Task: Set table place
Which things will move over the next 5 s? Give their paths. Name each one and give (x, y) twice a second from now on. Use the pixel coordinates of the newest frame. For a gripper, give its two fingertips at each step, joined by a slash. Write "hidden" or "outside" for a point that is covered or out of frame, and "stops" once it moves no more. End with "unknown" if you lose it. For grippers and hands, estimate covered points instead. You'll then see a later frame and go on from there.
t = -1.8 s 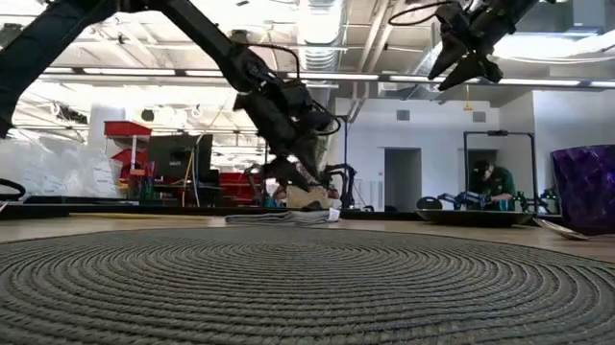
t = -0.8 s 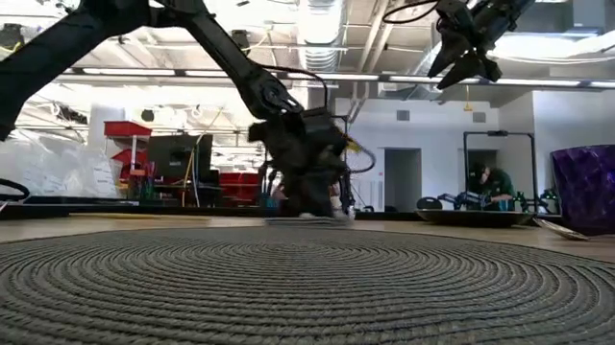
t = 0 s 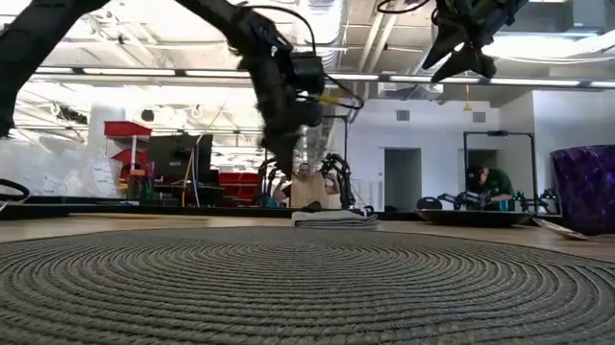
gold knife: (139, 216) (139, 216) (139, 216) (139, 216) (139, 216) (139, 216) (153, 202) (175, 177) (192, 145) (216, 143) (243, 121)
left gripper: (286, 176)/(291, 175) (203, 179)/(209, 177) (137, 199)/(145, 196) (134, 202)/(140, 199) (108, 212)/(114, 209) (108, 216)/(114, 214) (122, 206)/(127, 203) (147, 184)/(152, 180) (181, 152)/(185, 147) (202, 151)/(206, 146) (226, 124)/(230, 116)

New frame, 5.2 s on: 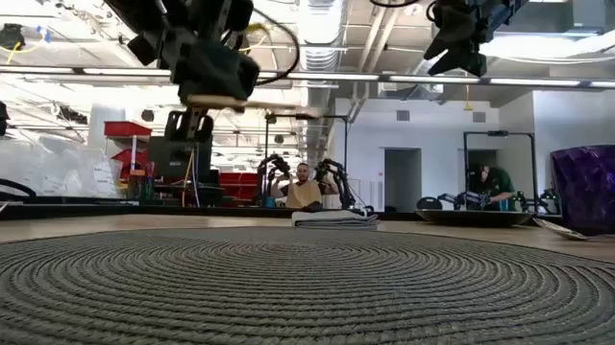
gold knife: (255, 106) (300, 49) (346, 22) (288, 17) (292, 26) (311, 45) (255, 176) hidden hidden (235, 159) (327, 43)
left gripper: (236, 107)/(240, 98) (283, 47)/(286, 35) (322, 14)/(328, 4) (286, 21)/(291, 10) (286, 29)/(290, 18) (296, 43)/(300, 32) (238, 180)/(244, 173) outside outside (206, 163)/(213, 153) (341, 68)/(323, 34)
right gripper: (425, 59)/(429, 75) (431, 57)/(433, 73) (426, 26)/(424, 49) (424, 22)/(422, 44) (422, 20)/(420, 42) (423, 17)/(421, 40) (423, 15)/(421, 38) (417, 11)/(415, 34) (417, 9)/(415, 32) (416, 8)/(415, 31) outside

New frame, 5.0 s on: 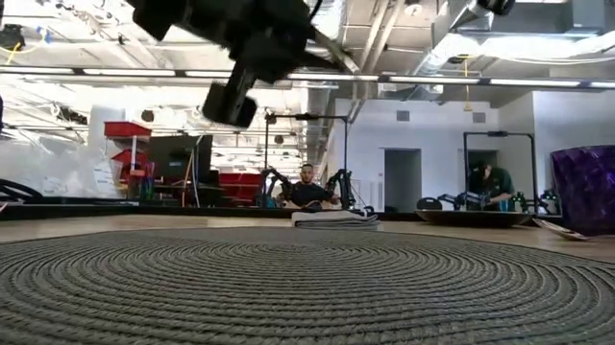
gold knife: (327, 43) hidden hidden hidden hidden (404, 75) (426, 105) (414, 129) (395, 138) (393, 137) hidden
left gripper: (341, 68)/(323, 34) outside outside (434, 12)/(442, 2) outside (388, 97)/(400, 77) (413, 121)/(433, 105) (400, 145)/(423, 134) (380, 157)/(402, 149) (378, 156)/(401, 148) (373, 140)/(396, 132)

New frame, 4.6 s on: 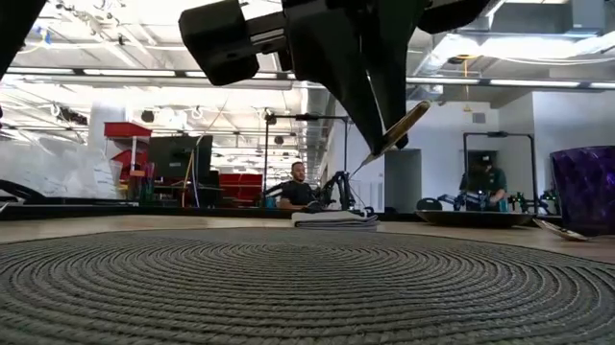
gold knife: (392, 137) hidden hidden (352, 257) stops
left gripper: (378, 155)/(401, 148) (372, 136)/(395, 128) (365, 116)/(388, 108) (365, 116)/(388, 108) outside outside outside outside (301, 25)/(307, 21) stops
right gripper: outside outside outside outside outside (527, 49)/(531, 74) (483, 33)/(483, 52) (535, 140)/(543, 138) (593, 203)/(605, 198) (605, 224)/(611, 218) (610, 239)/(613, 232)

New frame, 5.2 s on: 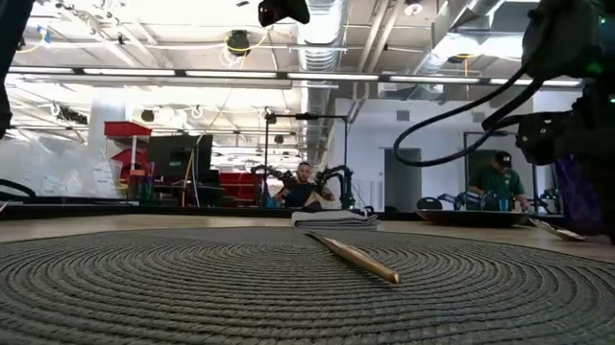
gold knife: (355, 257) (355, 257) (355, 257) (355, 257) (355, 257) (355, 257) (359, 258) (371, 261) (382, 264) (426, 259) (420, 256)
spoon with orange handle: (582, 234) (539, 190) (499, 154) (478, 170) (463, 206) (469, 242) (488, 249) (491, 250) (495, 250) (524, 249) (521, 246)
round grey woven placemat: (293, 289) (293, 289) (293, 289) (293, 289) (293, 289) (293, 289) (294, 289) (297, 289) (299, 289) (318, 289) (323, 289)
left gripper: (303, 23)/(308, 20) (306, 29)/(312, 26) (309, 37)/(315, 34) (311, 41)/(316, 38) (313, 38)/(319, 35) (312, 54)/(319, 51) (315, 106)/(322, 103) (323, 172)/(331, 170) (331, 239)/(339, 236) (371, 248)/(381, 246) (364, 212)/(374, 209)
right gripper: (611, 243)/(613, 237) (525, 190)/(529, 193) (448, 148)/(454, 158) (421, 162)/(429, 173) (410, 179)/(420, 191) (437, 184)/(451, 197) (485, 183)/(501, 195) (507, 175)/(520, 183) (529, 166)/(538, 171) (540, 167)/(548, 169) (553, 185)/(561, 187)

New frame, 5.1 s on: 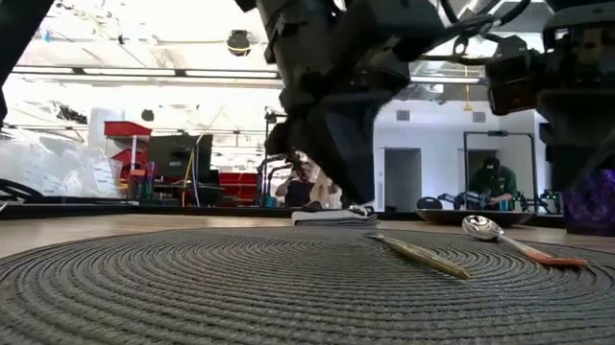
gold knife: (420, 256) (411, 257) (401, 259) (396, 260) (396, 260) (396, 260) (397, 260) (399, 260) (400, 260) (405, 260) (428, 263)
spoon with orange handle: (521, 246) (517, 248) (513, 250) (513, 251) (513, 251) (502, 251) (491, 251) (480, 250) (474, 250) (478, 251) (495, 252)
round grey woven placemat: (323, 289) (318, 289) (314, 289) (310, 289) (309, 289) (309, 289) (309, 289) (309, 289) (309, 289) (313, 289) (323, 289)
left gripper: (360, 204)/(370, 201) (327, 212)/(336, 209) (293, 219)/(303, 217) (275, 225)/(284, 223) (277, 226)/(287, 224) (277, 226)/(287, 224) (277, 226)/(287, 224) (277, 226)/(287, 224) (294, 224)/(303, 222) (329, 232)/(338, 230) (377, 236)/(387, 232)
right gripper: (555, 190)/(563, 191) (535, 210)/(544, 212) (514, 230)/(525, 233) (483, 232)/(494, 234) (488, 218)/(498, 220) (487, 231)/(497, 234) (481, 236)/(491, 239) (474, 238)/(484, 241) (475, 205)/(484, 207) (485, 149)/(494, 152) (493, 145)/(502, 147)

